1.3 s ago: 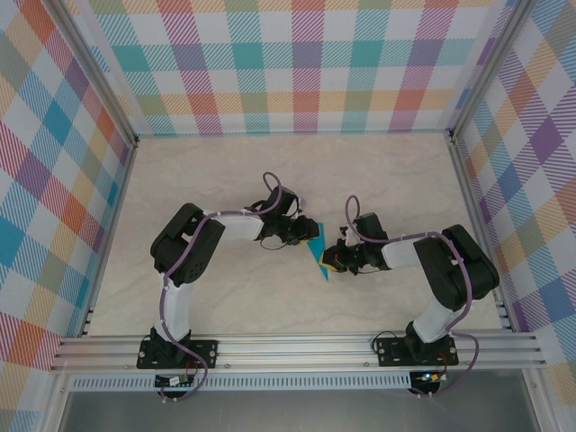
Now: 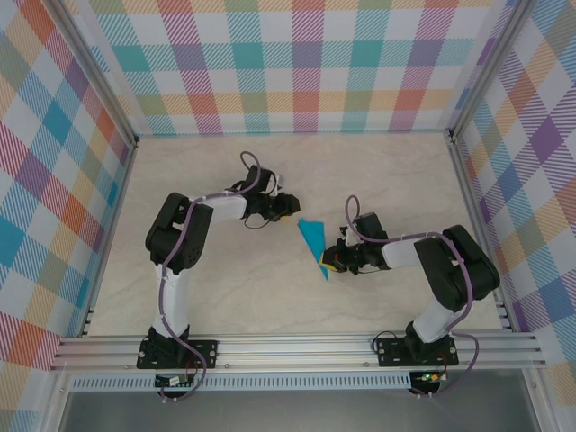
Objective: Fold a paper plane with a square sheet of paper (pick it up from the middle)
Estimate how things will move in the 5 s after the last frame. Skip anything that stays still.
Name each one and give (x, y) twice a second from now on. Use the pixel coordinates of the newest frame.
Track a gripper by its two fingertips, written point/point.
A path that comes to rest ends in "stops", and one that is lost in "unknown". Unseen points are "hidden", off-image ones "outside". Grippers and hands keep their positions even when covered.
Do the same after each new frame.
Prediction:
robot's left gripper: (292, 213)/(300, 210) (294, 224)/(310, 221) (301, 239)/(321, 237) (298, 241)/(303, 241) (297, 241)/(300, 241) (296, 242)/(299, 241) (295, 241)/(299, 241) (296, 242)/(299, 242) (295, 243)/(299, 243) (274, 234)/(283, 232) (248, 239)/(258, 235)
robot's right gripper: (320, 263)/(320, 263) (337, 246)/(342, 249) (342, 256)/(349, 261) (332, 255)/(341, 261) (319, 250)/(329, 255) (314, 247)/(324, 252) (311, 253)/(320, 256) (312, 257)/(319, 258) (313, 259)/(315, 259) (317, 249)/(317, 249) (315, 253)/(318, 253)

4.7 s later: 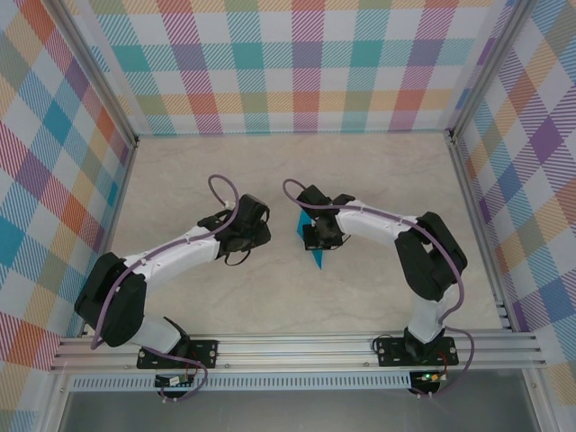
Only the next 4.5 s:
robot's left gripper: (254, 236)/(264, 233) (249, 238)/(258, 234) (249, 239)/(259, 234) (249, 239)/(258, 234) (248, 238)/(258, 234) (248, 238)/(258, 233) (231, 229)/(254, 221) (193, 225)/(227, 215) (164, 227)/(197, 216) (172, 220)/(204, 214)
robot's right gripper: (315, 246)/(316, 246) (314, 253)/(318, 253) (315, 253)/(319, 253) (310, 251)/(315, 251) (309, 248)/(316, 248) (306, 237)/(317, 238) (342, 222)/(367, 223) (386, 222)/(420, 228) (383, 216)/(416, 218) (380, 214)/(410, 214)

